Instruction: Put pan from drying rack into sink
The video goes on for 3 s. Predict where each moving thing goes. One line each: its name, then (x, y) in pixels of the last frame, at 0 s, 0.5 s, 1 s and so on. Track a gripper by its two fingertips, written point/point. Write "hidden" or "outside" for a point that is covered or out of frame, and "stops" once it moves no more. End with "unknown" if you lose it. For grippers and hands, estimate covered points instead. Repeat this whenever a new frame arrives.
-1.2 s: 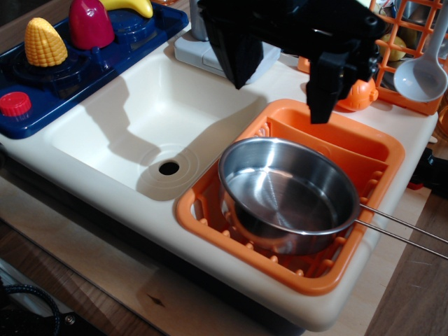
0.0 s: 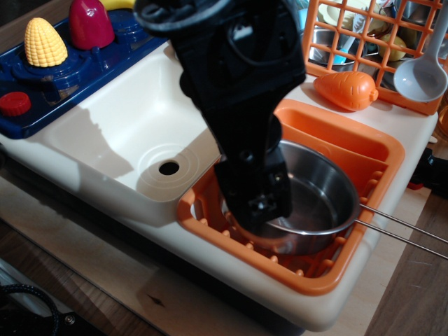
steel pan with wire handle: (289, 195) (288, 196) (288, 196) (287, 197) (286, 197) (254, 141) (222, 85)
black robot gripper: (258, 230)/(258, 168) (253, 241)/(254, 179) (248, 253)/(251, 190) (249, 262)/(253, 202) (255, 251)/(256, 230) (227, 192)/(228, 172) (200, 134)/(200, 114)

